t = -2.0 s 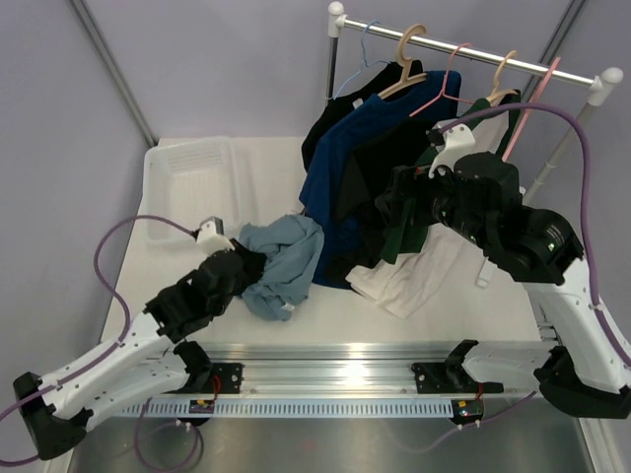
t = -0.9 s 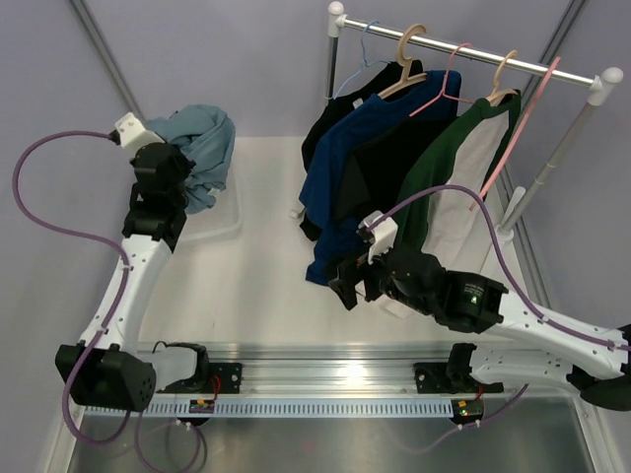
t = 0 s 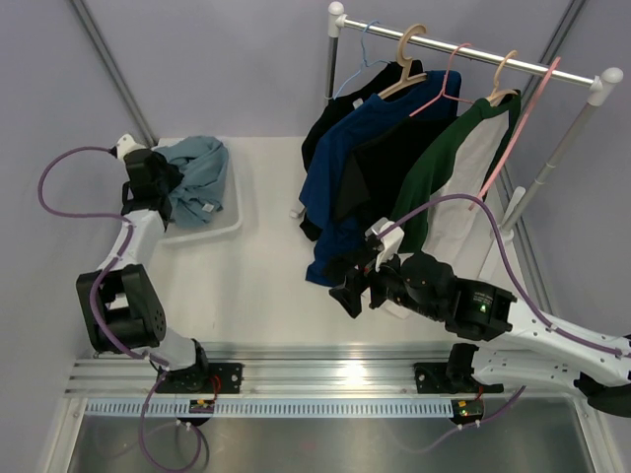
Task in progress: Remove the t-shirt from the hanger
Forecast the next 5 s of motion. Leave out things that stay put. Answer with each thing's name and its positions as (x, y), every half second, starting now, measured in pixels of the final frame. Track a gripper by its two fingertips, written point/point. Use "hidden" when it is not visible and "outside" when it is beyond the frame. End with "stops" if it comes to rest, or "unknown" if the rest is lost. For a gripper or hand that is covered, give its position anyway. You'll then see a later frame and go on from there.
grey-blue t-shirt: (194, 180) (196, 193) (196, 198) stops
robot's left gripper: (172, 170)/(175, 168) (169, 166)/(189, 151) (190, 178)/(190, 178) (192, 205)/(192, 205) (213, 155)/(244, 141) (288, 232)/(319, 239) (305, 249)/(331, 264) (293, 247)/(322, 262) (285, 248)/(316, 261) (277, 244)/(309, 257) (274, 244)/(307, 256)
robot's right gripper: (331, 290)/(359, 266) (333, 290)/(360, 266) (333, 291)/(360, 267) (334, 290)/(361, 266) (339, 272)/(372, 253) (421, 198)/(464, 200) (449, 143)/(499, 159) (467, 118)/(514, 139) (445, 119)/(489, 135) (438, 136)/(475, 146) (450, 144)/(477, 150)

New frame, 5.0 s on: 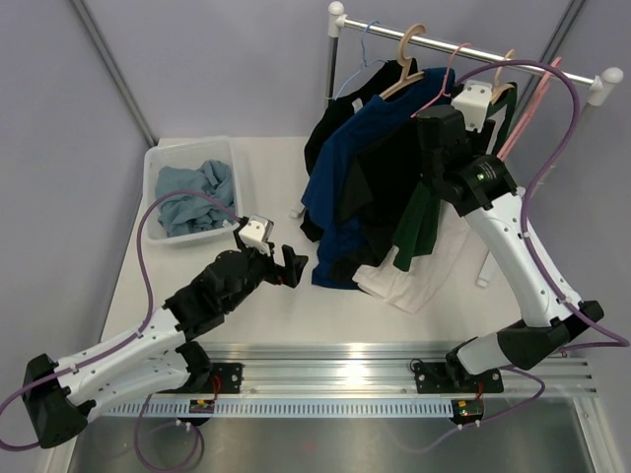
green and white t-shirt: (442, 209) (444, 211) (447, 213) (446, 209) (442, 207) (444, 207) (450, 222) (454, 243) (462, 273) (463, 300) (443, 323)
beige hanger: (491, 105) (493, 107) (502, 110) (500, 108) (495, 107) (488, 103) (509, 112) (507, 141) (491, 188) (466, 233) (416, 273)
thick pink hanger: (515, 130) (516, 130) (519, 132) (522, 132) (517, 131) (518, 129) (533, 137) (536, 139) (533, 137) stops
robot's left gripper: (274, 244)/(307, 256) (274, 244)/(306, 256) (274, 244)/(306, 256) (273, 244)/(306, 256) (272, 244)/(305, 256) (270, 243)/(302, 255) (270, 243)/(302, 255) (271, 244)/(303, 256) (280, 250)/(310, 262) (288, 247)/(301, 277) (250, 254)/(252, 305)
robot's right gripper: (449, 144)/(477, 150) (455, 142)/(484, 149) (460, 143)/(490, 150) (444, 140)/(489, 151) (441, 125)/(472, 138) (456, 137)/(463, 140) (491, 134)/(499, 137) (474, 165)/(481, 168) (475, 220)/(481, 221) (485, 286)/(490, 284) (476, 347)/(477, 341)

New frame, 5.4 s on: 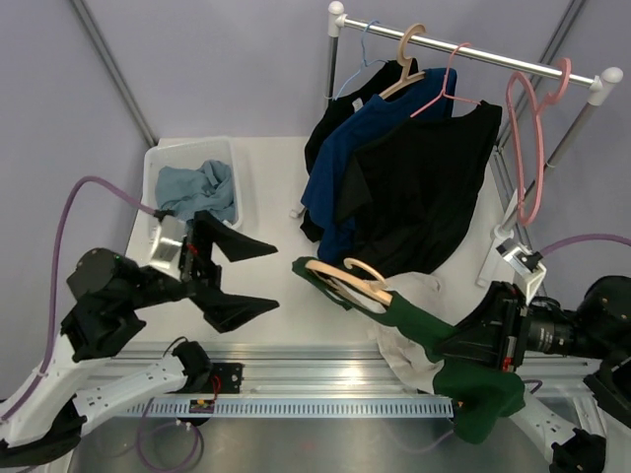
green and white t-shirt: (429, 340) (407, 333) (386, 327) (385, 327) (379, 327) (338, 314) (309, 307) (299, 304) (288, 300) (280, 296) (278, 297)
beige hanger: (379, 304) (356, 297) (336, 293) (326, 297) (316, 300) (291, 295) (268, 294) (248, 298) (226, 298) (207, 292) (201, 292)
robot's left gripper: (277, 249)/(279, 300) (336, 261)/(330, 294) (335, 280)/(327, 302) (335, 290)/(332, 300) (328, 292)/(327, 296) (302, 276)/(303, 279) (278, 283)/(279, 287) (265, 286)/(266, 289) (233, 289)/(234, 292) (201, 293)/(202, 296) (191, 291)/(192, 294)
robot's right gripper: (435, 345)/(434, 341) (414, 331)/(412, 327) (403, 320)/(401, 317) (398, 314)/(396, 311) (394, 302)/(392, 281) (382, 286)/(393, 264) (381, 270)/(398, 253) (373, 268)/(383, 254) (391, 236)/(391, 236) (391, 226)/(391, 226) (387, 227)/(387, 227)

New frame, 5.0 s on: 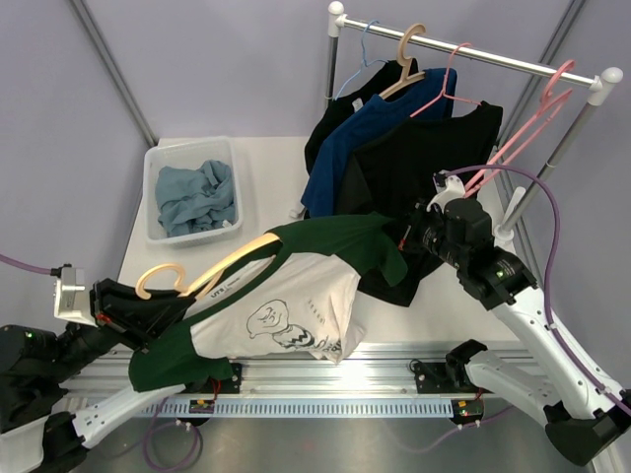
green and white t-shirt: (278, 297) (300, 297) (334, 295) (338, 291) (338, 288) stops
beige hanger: (201, 292) (262, 301) (357, 316) (363, 317) stops
robot's left gripper: (190, 292)/(191, 295) (179, 291)/(180, 294) (185, 283)/(185, 283) (298, 280)/(305, 300) (320, 286)/(334, 309) (349, 299)/(362, 331) (366, 296)/(381, 319) (378, 301)/(394, 326) (379, 306)/(396, 332) (356, 295)/(377, 319) (379, 312)/(395, 337)
robot's right gripper: (388, 226)/(388, 226) (395, 222)/(395, 222) (412, 213)/(412, 213) (419, 219)/(419, 219) (414, 201)/(414, 201) (417, 198)/(417, 198) (420, 201)/(420, 201) (424, 203)/(424, 203) stops

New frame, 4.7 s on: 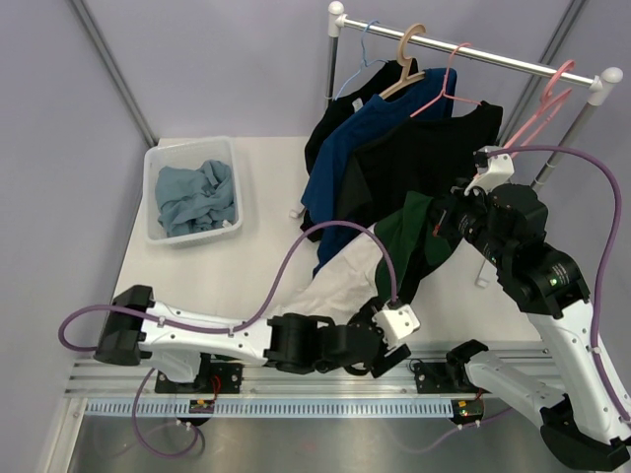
green and white t-shirt: (342, 286) (342, 286) (342, 286) (342, 286) (342, 286) (353, 277) (355, 270) (329, 299) (316, 313) stops
beige hanger: (364, 314) (364, 314) (364, 314) (364, 314) (359, 316) (321, 331) (282, 330) (282, 310) (296, 304) (320, 310) (318, 323)
robot's left gripper: (384, 321)/(400, 350) (376, 305)/(393, 328) (369, 295)/(387, 317) (374, 302)/(382, 311) (372, 310)/(373, 311) (327, 326)/(328, 327) (292, 344)/(292, 346) (275, 331)/(275, 333) (349, 286)/(349, 287) (349, 309)/(349, 310) (334, 331)/(334, 332)
robot's right gripper: (425, 204)/(425, 204) (426, 204)/(426, 204) (426, 204)/(426, 204) (428, 203)/(428, 203) (429, 204)/(429, 204) (430, 176)/(430, 176) (415, 178)/(415, 178) (399, 190)/(414, 189) (400, 244)/(421, 210) (392, 273)/(404, 230) (393, 283)/(393, 231)

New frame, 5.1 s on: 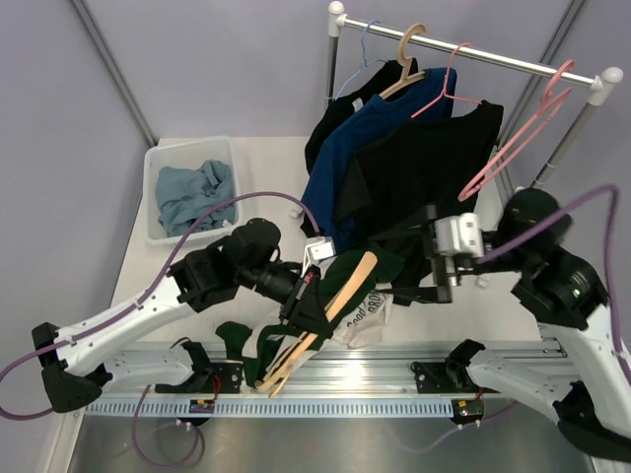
beige hanger: (314, 327) (304, 338) (286, 347) (270, 348) (276, 341) (294, 305) (311, 293) (306, 305) (305, 323) (309, 331) (361, 320)
robot's left gripper: (333, 334)/(333, 334) (321, 341)/(321, 342) (319, 342)/(320, 343) (319, 337)/(320, 339) (304, 280)/(314, 308) (228, 229)/(261, 245) (259, 262)/(276, 301) (287, 283)/(290, 319) (289, 315)/(289, 319) (291, 322)/(291, 326) (269, 256)/(282, 299)
robot's right gripper: (374, 288)/(369, 238) (335, 311)/(326, 267) (327, 314)/(319, 279) (330, 317)/(326, 308) (336, 310)/(335, 301) (358, 293)/(360, 284) (376, 292)/(378, 283) (375, 301)/(377, 292) (360, 326)/(362, 285) (307, 337)/(306, 308) (360, 311)/(370, 291)

